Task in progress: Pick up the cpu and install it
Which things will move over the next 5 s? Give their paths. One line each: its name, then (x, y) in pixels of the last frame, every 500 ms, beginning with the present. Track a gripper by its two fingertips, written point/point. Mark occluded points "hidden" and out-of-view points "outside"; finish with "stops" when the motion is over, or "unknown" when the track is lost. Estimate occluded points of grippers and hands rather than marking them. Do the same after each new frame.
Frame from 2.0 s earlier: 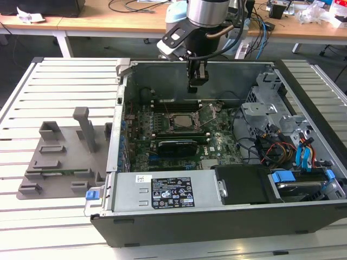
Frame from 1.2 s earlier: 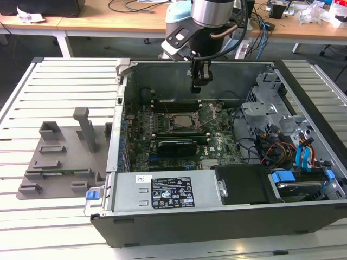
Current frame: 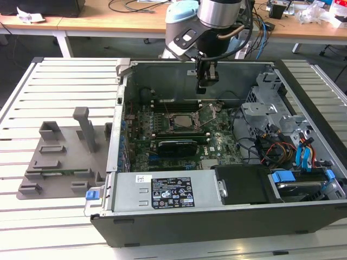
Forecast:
gripper: (199, 93)/(199, 93) (202, 93)/(202, 93) (205, 93)/(205, 93) (207, 95)/(207, 94) (212, 101)/(212, 101) (217, 101)/(217, 101) (220, 103)/(220, 103) (221, 107)/(221, 107) (220, 111)/(220, 111) stops

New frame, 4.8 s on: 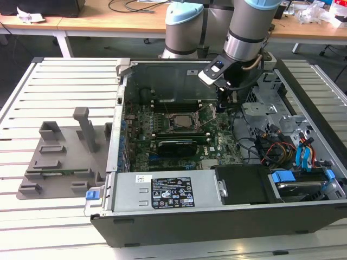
metal CPU socket retention plate: (206, 115) (205, 114) (203, 114) (202, 113) (198, 113) (194, 114) (190, 116) (187, 119) (183, 121) stops
gripper: (219, 111)/(219, 111) (216, 111)/(216, 111) (213, 111)/(213, 111) (211, 111)/(211, 111) (208, 111)/(208, 111) (205, 111)/(205, 111) (201, 112)/(201, 111) (197, 112)/(197, 111) (194, 112)/(194, 112) (191, 112)/(191, 112) (188, 112)/(188, 112)

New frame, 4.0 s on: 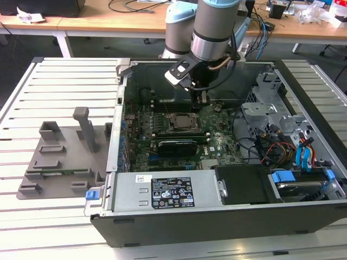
gripper: (194, 112)/(194, 112) (191, 112)/(191, 112) (188, 112)/(188, 112) (184, 112)/(184, 112) (181, 112)/(181, 112) (178, 112)/(178, 112) (176, 113)/(176, 112) (174, 113)/(174, 113) (173, 115)/(173, 115) (174, 119)/(173, 118) (174, 120)/(174, 120)

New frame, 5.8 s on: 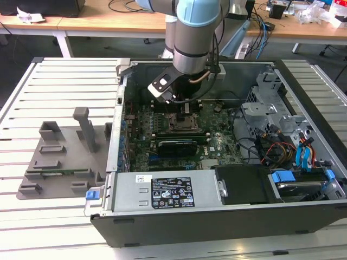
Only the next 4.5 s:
gripper: (179, 120)/(179, 120) (179, 119)/(179, 119) (176, 120)/(176, 120) (176, 120)/(176, 120) (178, 121)/(178, 121) (181, 118)/(181, 118) (181, 113)/(181, 112) (182, 109)/(182, 109) (182, 105)/(182, 105) (182, 104)/(182, 104)

